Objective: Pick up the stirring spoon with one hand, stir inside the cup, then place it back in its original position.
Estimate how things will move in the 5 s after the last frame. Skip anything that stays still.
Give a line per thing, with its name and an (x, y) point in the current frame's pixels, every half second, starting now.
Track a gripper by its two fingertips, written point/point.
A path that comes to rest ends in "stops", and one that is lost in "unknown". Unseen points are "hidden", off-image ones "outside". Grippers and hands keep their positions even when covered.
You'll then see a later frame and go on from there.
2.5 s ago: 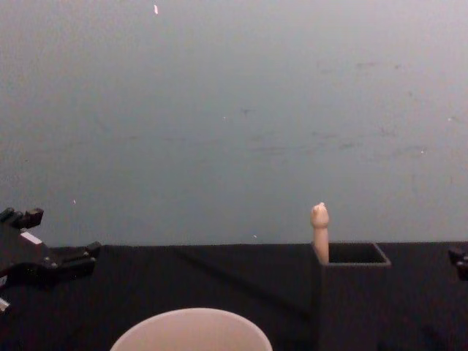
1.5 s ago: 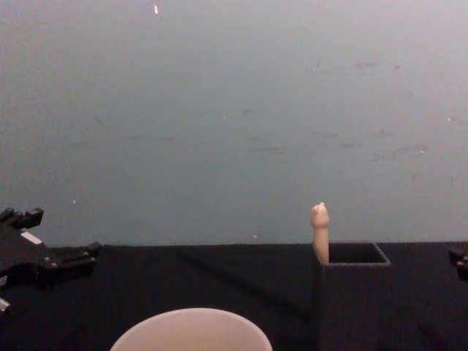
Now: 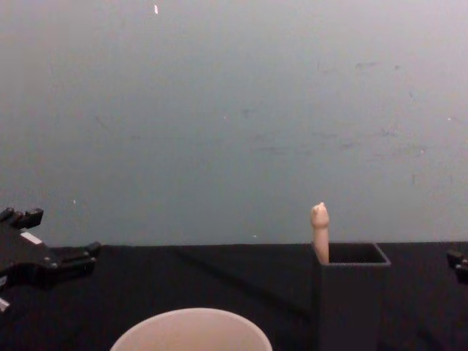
metal spoon with beige handle: (324, 276) (324, 276) (324, 276) (324, 276) (324, 276) (324, 276) (324, 276) (324, 276) (324, 276) (325, 269) (329, 243)
robot's right gripper: (455, 257)/outside (446, 255)/outside (393, 259)/(440, 232) (327, 247)/(374, 223) (296, 236)/(344, 216) (287, 239)/(335, 220) (283, 238)/(330, 217) (288, 234)/(325, 219) (302, 229)/(315, 223) (306, 226)/(315, 222) (313, 201)/(322, 197)

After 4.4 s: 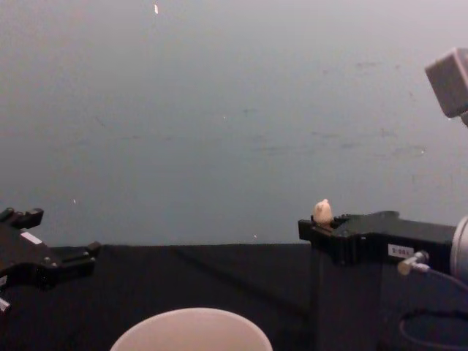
metal spoon with beige handle: (325, 273) (328, 250) (335, 212) (340, 172) (337, 127) (308, 148) (261, 205) (241, 234) (225, 261) (217, 289) (214, 309)
robot's right gripper: (306, 228)/(315, 224) (311, 207)/(320, 203) (323, 166)/(332, 163) (331, 117)/(341, 115) (328, 72)/(338, 70) (295, 91)/(305, 88) (248, 149)/(258, 146) (227, 173)/(237, 169) (210, 206)/(220, 201) (199, 237)/(210, 231) (197, 257)/(208, 249)

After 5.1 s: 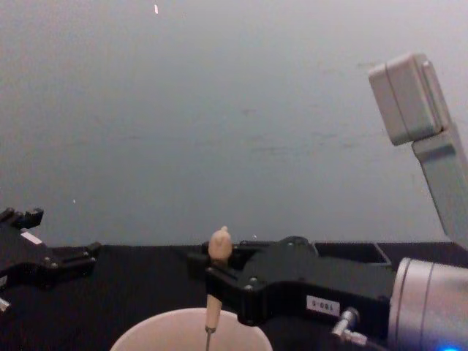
metal spoon with beige handle: (214, 313) (192, 323) (181, 314) (206, 302) (226, 293) (231, 302) (216, 319) (196, 323) (195, 315) (217, 304) (229, 303)
robot's right gripper: (196, 260)/(206, 253) (173, 270)/(184, 262) (162, 263)/(173, 256) (192, 252)/(203, 246) (213, 246)/(223, 239) (220, 249)/(230, 242) (199, 266)/(210, 258) (175, 271)/(186, 262) (175, 265)/(186, 257) (207, 258)/(217, 250) (221, 249)/(231, 241)

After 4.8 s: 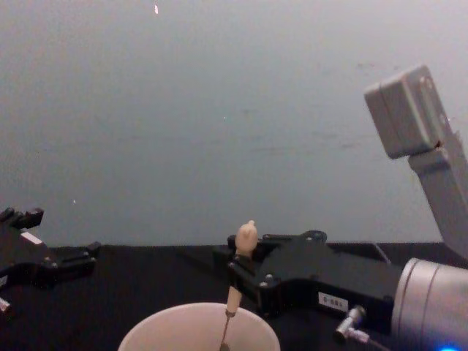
metal spoon with beige handle: (233, 301) (224, 305) (211, 308) (191, 305) (204, 293) (215, 289) (213, 298) (203, 305) (205, 289) (212, 250) (226, 202)
robot's right gripper: (221, 255)/(231, 247) (213, 244)/(224, 236) (194, 257)/(205, 248) (169, 257)/(180, 248) (186, 243)/(197, 236) (205, 245)/(215, 237) (200, 249)/(211, 242) (179, 257)/(190, 250) (183, 242)/(194, 235) (199, 199)/(210, 194) (206, 151)/(217, 146)

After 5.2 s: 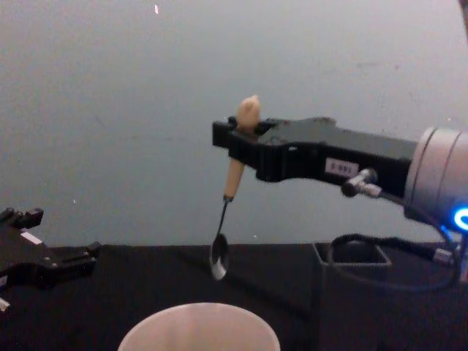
metal spoon with beige handle: (232, 185) (258, 172) (284, 160) (310, 147) (347, 147) (364, 165) (363, 190) (356, 232) (353, 256) (354, 264) (348, 270)
robot's right gripper: (219, 133)/(230, 129) (263, 118)/(273, 115) (277, 127)/(287, 124) (300, 95)/(311, 93) (340, 94)/(350, 91) (357, 113)/(367, 109) (356, 138)/(366, 135) (345, 185)/(355, 180) (340, 211)/(350, 206) (341, 217)/(351, 212) (341, 220)/(350, 215)

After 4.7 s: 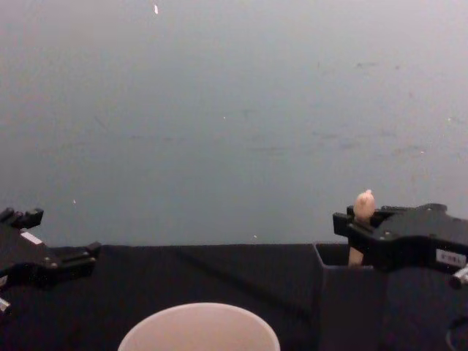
metal spoon with beige handle: (355, 266) (344, 272) (333, 278) (328, 281) stops
robot's right gripper: (341, 221)/(350, 216) (337, 220)/(352, 213) (323, 226)/(362, 206) (317, 229)/(369, 204) (345, 164)/(400, 148) (430, 214)/outside (427, 283)/outside (427, 280)/outside stops

